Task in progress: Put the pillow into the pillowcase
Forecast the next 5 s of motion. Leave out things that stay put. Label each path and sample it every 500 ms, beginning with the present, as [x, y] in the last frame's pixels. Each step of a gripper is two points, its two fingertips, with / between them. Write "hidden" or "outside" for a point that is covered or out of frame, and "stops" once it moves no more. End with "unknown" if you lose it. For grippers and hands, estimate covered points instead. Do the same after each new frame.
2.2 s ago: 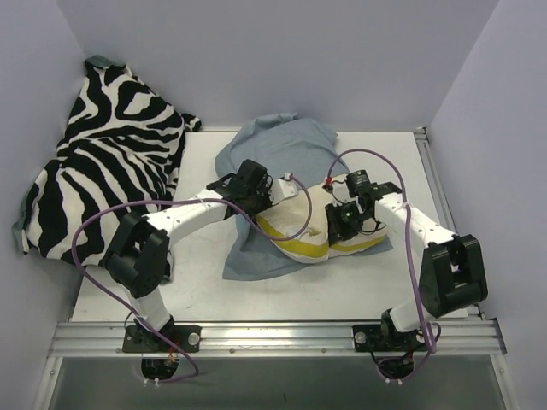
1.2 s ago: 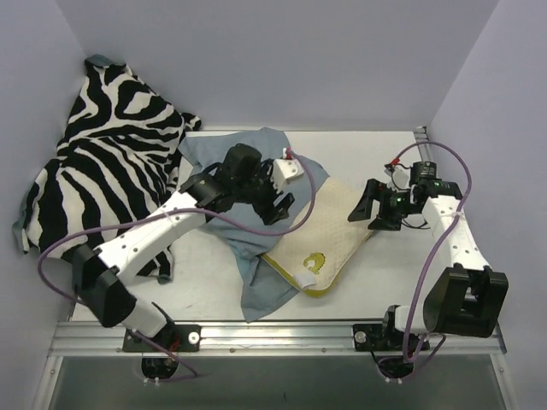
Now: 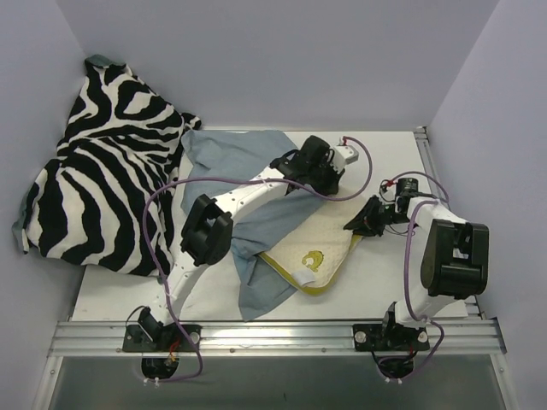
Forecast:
cream pillow with yellow edge: [297, 220] [295, 211] [295, 198] [293, 197] [284, 188] [289, 185] [303, 196] [303, 196] [283, 182] [273, 196] [270, 195]
blue and beige striped pillowcase: [252, 203] [266, 187] [261, 178] [259, 177] [251, 173] [262, 178] [268, 178] [267, 178] [261, 175] [225, 190] [220, 188]
robot's left gripper: [339, 194]/[339, 194] [346, 191]/[353, 198] [273, 177]/[285, 196] [273, 201]/[280, 213] [335, 200]/[335, 200] [252, 180]/[263, 192] [271, 195]/[281, 213] [278, 210]/[278, 212] [330, 210]/[330, 210] [284, 227]/[288, 241] [264, 275]/[257, 301]
robot's right gripper: [344, 228]/[347, 231] [346, 202]/[348, 206] [338, 214]/[357, 232] [322, 224]/[334, 238] [306, 206]/[307, 209] [321, 209]/[323, 212] [337, 228]/[339, 230] [337, 229]/[340, 232] [308, 195]/[309, 198] [304, 216]/[306, 218] [300, 208]/[301, 211]

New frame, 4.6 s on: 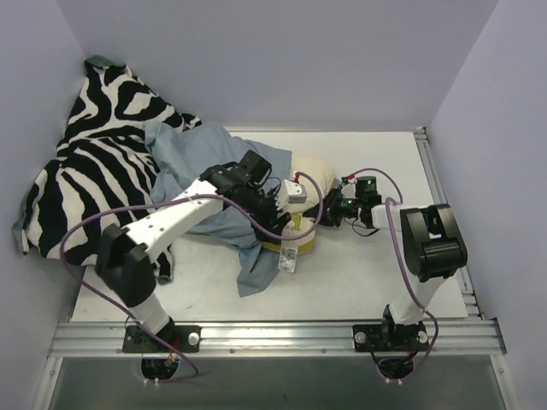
cream pillow with yellow edge: [272, 198] [269, 195] [268, 202] [266, 210] [265, 218] [267, 218] [268, 210] [269, 196] [292, 201] [317, 194] [324, 174]
blue and beige striped pillowcase: [220, 192] [220, 188] [221, 199] [222, 211] [222, 223] [223, 223] [229, 221] [236, 221] [260, 200] [285, 174] [299, 154]
robot's left gripper: [278, 227]/[281, 244] [265, 272]/[258, 298] [287, 279]/[287, 279] [315, 291]/[315, 291] [301, 228]/[302, 254] [275, 242]/[274, 270] [299, 251]/[299, 251] [306, 217]/[306, 217] [290, 244]/[290, 244] [297, 262]/[297, 263] [309, 221]/[311, 224]
robot's right gripper: [304, 215]/[305, 218] [300, 207]/[301, 210] [293, 204]/[294, 207] [277, 213]/[279, 216] [297, 233]/[307, 241] [323, 236]/[334, 245] [339, 236]/[349, 247] [306, 223]/[319, 237] [340, 213]/[341, 214] [368, 224]/[369, 225] [362, 166]/[363, 167]

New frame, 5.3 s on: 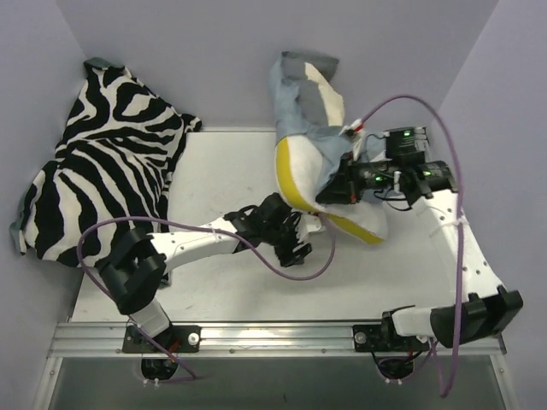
cream pillow with yellow edge: [327, 175] [316, 215] [340, 226] [345, 219] [327, 224] [306, 238] [297, 244] [297, 244] [307, 240] [310, 228] [316, 205]
blue and beige striped pillowcase: [315, 128] [306, 172] [318, 180] [324, 182] [301, 190] [270, 223] [256, 241] [258, 234] [272, 229] [283, 221] [303, 193]
robot's left gripper: [300, 243]/[304, 263] [252, 210]/[262, 241] [263, 177]/[276, 192] [296, 175]/[308, 192] [331, 213]/[331, 213] [304, 218]/[307, 231] [274, 181]/[291, 192] [322, 197]/[322, 197] [330, 180]/[343, 197] [250, 227]/[264, 246] [267, 165]/[282, 179]
robot's right gripper: [316, 199]/[317, 198] [312, 259]/[313, 258] [380, 236]/[397, 221] [393, 245]/[414, 258] [377, 238]/[379, 241] [365, 231]/[376, 243] [361, 210]/[371, 221] [345, 222]/[346, 223] [352, 204]/[353, 206] [367, 226]/[368, 228] [377, 197]/[382, 207]

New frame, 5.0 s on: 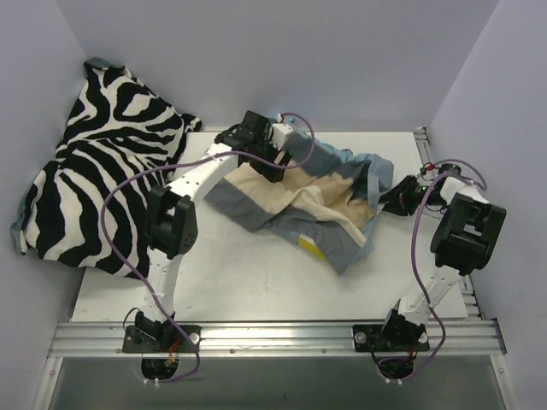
cream pillow with yellow edge: [316, 205] [316, 197] [316, 196] [318, 182] [304, 193] [302, 194] [302, 192] [297, 193] [297, 206] [299, 217] [305, 216]
blue and beige striped pillowcase: [303, 193] [301, 176] [299, 174] [292, 168] [276, 181] [273, 181] [277, 179] [274, 186] [276, 205] [276, 217] [285, 218]
robot's left gripper: [267, 168]/[283, 181] [310, 195]/[319, 219] [344, 234]/[344, 234] [343, 198]/[343, 198] [343, 218]/[345, 228] [337, 214]/[336, 241] [349, 217]/[349, 217] [377, 232]/[377, 232] [314, 204]/[318, 224] [314, 180]/[328, 189] [364, 192]/[364, 192]
robot's right gripper: [377, 200]/[380, 208] [371, 228]/[375, 237] [374, 229]/[379, 240] [363, 225]/[370, 243] [349, 214]/[355, 232] [349, 218]/[355, 235] [349, 220]/[357, 238] [323, 202]/[324, 206] [329, 209]/[330, 211] [332, 233]/[333, 235] [331, 237]/[333, 239]

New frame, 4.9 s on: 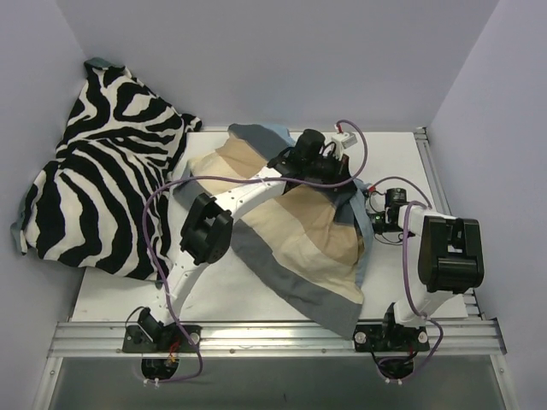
cream pillow with yellow edge: [303, 217] [314, 208] [318, 205] [320, 202] [368, 174] [436, 161] [328, 216] [321, 207] [318, 197] [318, 191] [318, 191]
blue and beige striped pillowcase: [284, 219] [296, 210] [300, 207] [299, 203] [344, 182] [438, 186] [361, 236] [345, 228] [331, 213] [327, 205] [335, 207]
robot's left gripper: [358, 191]/[358, 191] [328, 180]/[338, 192] [324, 242]/[325, 245] [342, 230]/[342, 246] [266, 160]/[280, 171] [272, 166]/[284, 176] [206, 164]/[223, 166] [252, 174]/[266, 183] [222, 239]/[227, 242] [213, 206]/[228, 212] [207, 186]/[228, 188]
robot's right gripper: [331, 237]/[332, 239] [344, 227]/[345, 229] [345, 225]/[346, 227] [347, 213]/[348, 215] [398, 160]/[399, 162] [444, 75]/[445, 76] [277, 195]/[299, 190] [337, 223]/[363, 217] [361, 234]/[383, 229] [296, 171]/[322, 158] [261, 200]/[283, 186]

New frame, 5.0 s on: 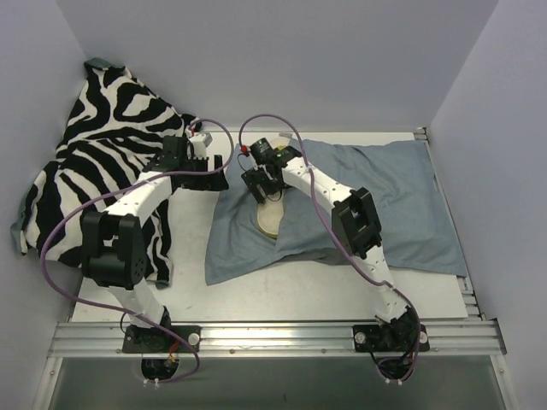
cream pillow with yellow edge: [318, 191] [328, 208] [335, 227] [333, 227] [335, 222] [330, 214] [328, 208] [327, 203] [333, 220] [326, 225] [325, 212]
blue and beige striped pillowcase: [335, 207] [339, 217] [342, 229] [342, 231] [340, 229] [325, 222] [326, 220] [325, 217] [315, 228] [328, 228] [323, 219]
robot's left gripper: [206, 185]/[228, 187] [234, 188]/[236, 188] [219, 186]/[219, 186] [227, 191]/[227, 191] [213, 189]/[213, 189] [209, 166]/[219, 165] [271, 210]/[286, 209] [282, 197]/[288, 196] [237, 183]/[237, 183] [251, 182]/[251, 182] [255, 199]/[255, 199]
robot's right gripper: [262, 201]/[282, 188] [282, 216]/[284, 215] [292, 248]/[310, 231] [268, 220]/[292, 202] [291, 211]/[294, 209] [285, 186]/[288, 188] [280, 176]/[282, 179] [281, 168]/[282, 171] [300, 200]/[302, 202] [279, 226]/[282, 226] [278, 193]/[281, 194]

